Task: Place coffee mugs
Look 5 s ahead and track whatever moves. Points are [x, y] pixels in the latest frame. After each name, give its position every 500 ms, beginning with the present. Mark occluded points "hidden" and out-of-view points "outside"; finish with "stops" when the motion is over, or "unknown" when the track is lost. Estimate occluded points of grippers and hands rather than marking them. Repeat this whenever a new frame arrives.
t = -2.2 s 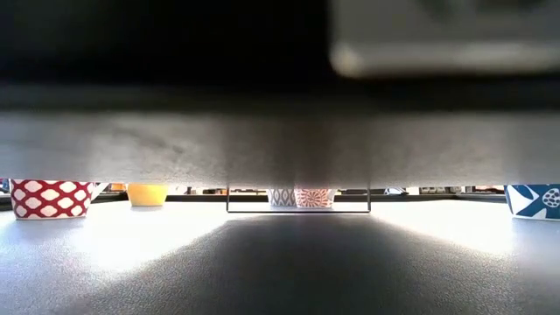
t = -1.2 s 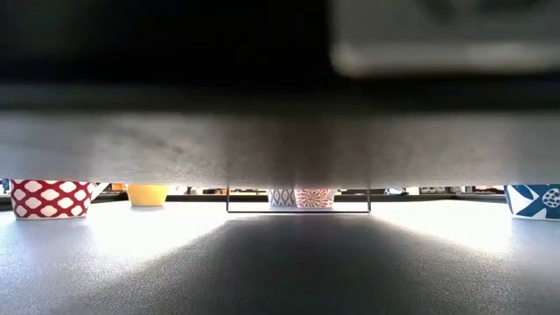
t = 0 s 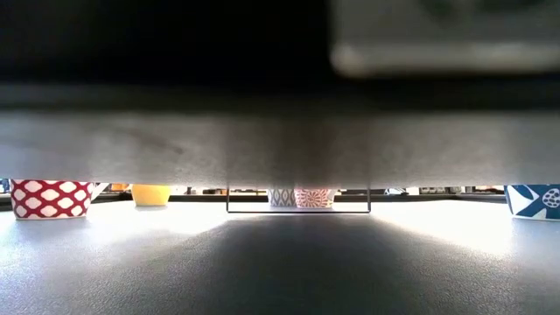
yellow mug: [150, 187] [147, 178] [144, 168] hidden hidden hidden hidden hidden hidden hidden hidden

